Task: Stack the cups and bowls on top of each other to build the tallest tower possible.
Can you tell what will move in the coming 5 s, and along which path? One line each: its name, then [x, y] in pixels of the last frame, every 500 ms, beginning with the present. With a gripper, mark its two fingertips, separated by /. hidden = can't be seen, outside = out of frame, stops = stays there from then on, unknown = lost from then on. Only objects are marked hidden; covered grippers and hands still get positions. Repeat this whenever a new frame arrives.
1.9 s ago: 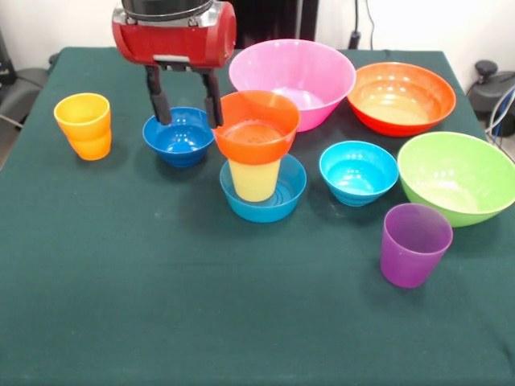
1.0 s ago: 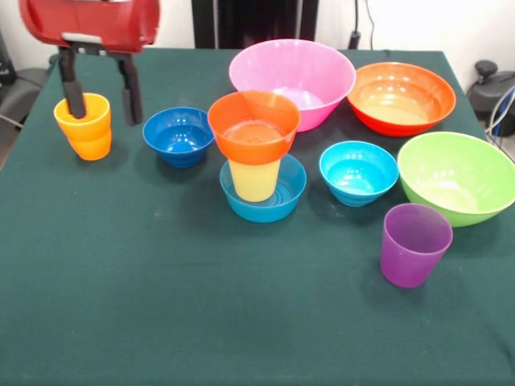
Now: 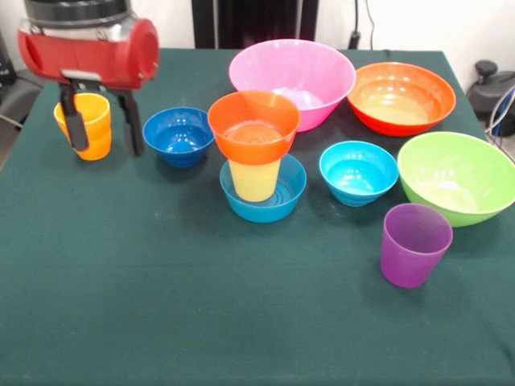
gripper: [122, 147]/[82, 141] [172, 175]/[132, 170] [210, 171]/[167, 167] [201, 153]/[155, 149] [202, 152]/[156, 148] [232, 153]/[186, 149] [270, 154]/[223, 150] [292, 151]/[246, 148] [315, 147]/[269, 144] [343, 155]/[295, 151] [379, 176]/[327, 172]

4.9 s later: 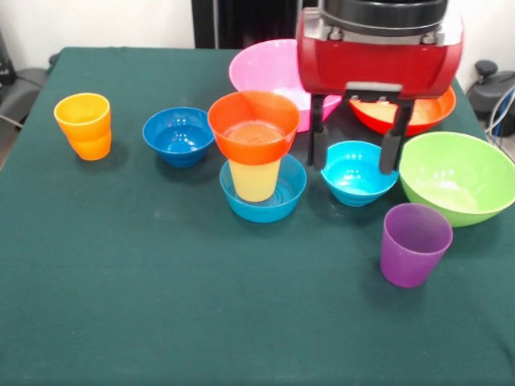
gripper: [389, 168]/[336, 164] [432, 166]/[377, 159] [458, 176]/[402, 165] [440, 181]/[386, 168] [390, 190]/[343, 177] [377, 193]/[332, 180] [392, 191]/[347, 178] [391, 190]/[346, 176] [388, 192]/[343, 178] [379, 199]/[334, 185] [366, 207]/[325, 193]

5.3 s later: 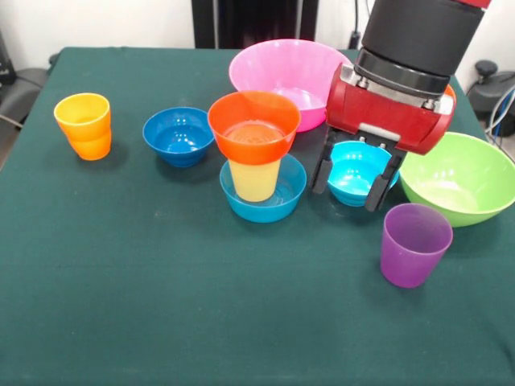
gripper: [367, 209]/[327, 195] [366, 211]/[328, 198] [362, 209]/[324, 195] [385, 211]/[346, 198] [433, 229]/[390, 220] [438, 225]/[395, 217] [448, 225]/[406, 217] [431, 233]/[393, 225] [421, 236]/[385, 227] [411, 242]/[373, 233] [403, 243]/[367, 234]

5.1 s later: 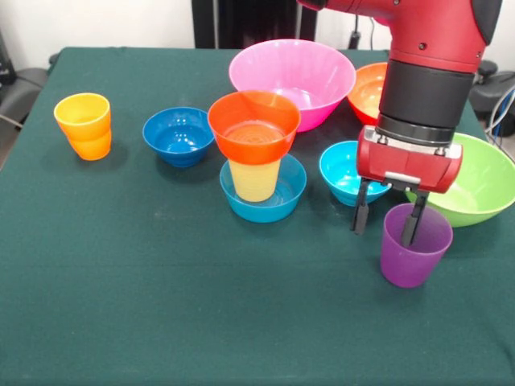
purple cup: [415, 244] [415, 244] [411, 241] [408, 238] [413, 238] [421, 231] [447, 202] [462, 168] [453, 135] [424, 110] [400, 97]
gripper: [404, 243]/[367, 234] [397, 248]/[361, 239] [396, 246]/[363, 237] [383, 240]/[368, 236] [383, 243]/[383, 243] [385, 243]/[385, 243] [412, 218]/[412, 218] [428, 182]/[428, 182] [427, 149]/[427, 149] [384, 119]/[384, 119] [355, 104]/[355, 104]

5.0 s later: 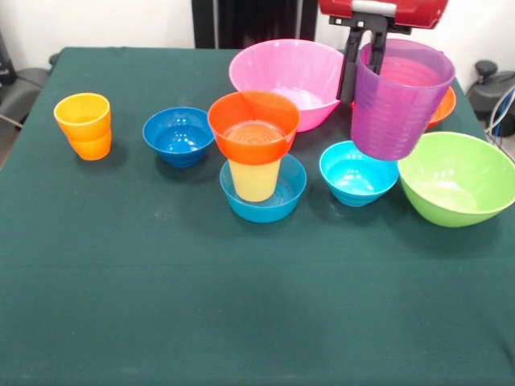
purple cup: [400, 97] [417, 95] [418, 87] [387, 83] [351, 90] [340, 96] [339, 94] [324, 85] [306, 77] [304, 77] [311, 79]
gripper: [358, 104]/[358, 104] [375, 103]/[375, 103] [375, 95]/[375, 95] [344, 88]/[344, 88] [309, 98]/[309, 98] [303, 105]/[303, 105] [304, 108]/[304, 108] [286, 91]/[286, 91] [272, 85]/[272, 85] [270, 86]/[270, 86] [279, 89]/[279, 89]

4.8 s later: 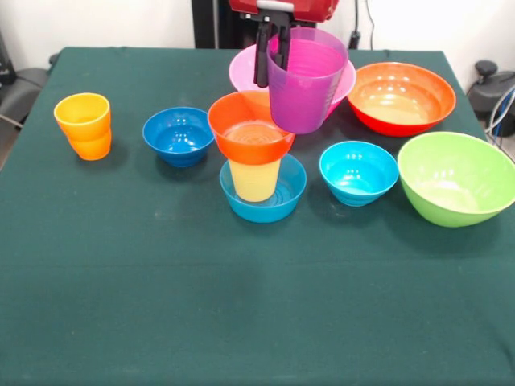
purple cup: [306, 79] [319, 80] [299, 80] [289, 77] [291, 74] [284, 76] [292, 76] [294, 76] [277, 75] stops
gripper: [273, 87]/[273, 87] [287, 90]/[287, 90] [269, 90]/[269, 90] [259, 87]/[259, 87] [261, 84]/[261, 84] [255, 85]/[255, 85] [262, 86]/[262, 86] [264, 86]/[264, 86] [250, 85]/[250, 85] stops

